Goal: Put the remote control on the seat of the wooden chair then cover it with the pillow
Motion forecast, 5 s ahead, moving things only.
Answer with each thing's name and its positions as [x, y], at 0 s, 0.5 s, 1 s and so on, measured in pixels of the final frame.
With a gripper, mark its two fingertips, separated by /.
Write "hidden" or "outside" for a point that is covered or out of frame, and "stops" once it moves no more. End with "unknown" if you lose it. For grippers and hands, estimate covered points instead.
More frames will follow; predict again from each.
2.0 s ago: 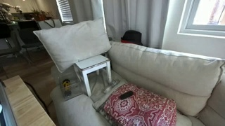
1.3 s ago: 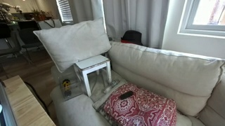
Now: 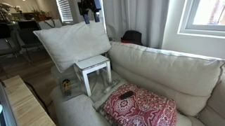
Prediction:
gripper: [98, 22]/[89, 24] [107, 40]/[97, 40] [108, 39]/[97, 39] [112, 42]/[101, 42] [121, 60]/[109, 59] [125, 74]/[114, 72] [126, 74]/[114, 71] [127, 82]/[116, 78] [130, 88]/[120, 83] [132, 92]/[122, 87] [133, 96]/[123, 90]

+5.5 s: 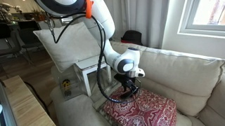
black remote control: [127, 95] [126, 94] [122, 88] [115, 78] [107, 70] [104, 67] [99, 62] [92, 58] [91, 59] [92, 61] [92, 61]
gripper: [132, 96]/[125, 92] [131, 95]/[127, 92] [127, 90]/[124, 87] [120, 82]/[118, 79] [110, 73]/[109, 69] [109, 71]/[107, 67] [105, 65]/[104, 62] [95, 60]/[93, 57] [96, 61]/[94, 58] [97, 62]/[95, 59] [98, 57]/[94, 52]

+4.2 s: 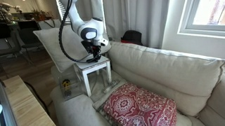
white pillow: [74, 44] [74, 44] [74, 44] [74, 44] [74, 44] [74, 44] [74, 44] [74, 44] [76, 44] [77, 44] [79, 46]
gripper: [97, 62]/[95, 59] [98, 61]/[94, 57] [98, 53]/[93, 47] [97, 47]/[91, 43] [88, 35]/[80, 31] [76, 25]/[68, 19] [77, 26]/[69, 20] [77, 29]/[70, 24] [80, 32]/[75, 29] [82, 32]/[80, 31] [85, 36]/[84, 35]

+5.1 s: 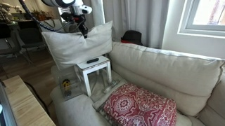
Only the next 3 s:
white pillow: [79, 46] [82, 49] [83, 52] [84, 53] [84, 55] [86, 59] [87, 62]
gripper: [86, 38]/[85, 37] [89, 46]/[89, 46] [88, 53]/[88, 52] [90, 56]/[87, 53] [92, 51]/[85, 47] [88, 37]/[80, 34] [77, 23]/[69, 19]

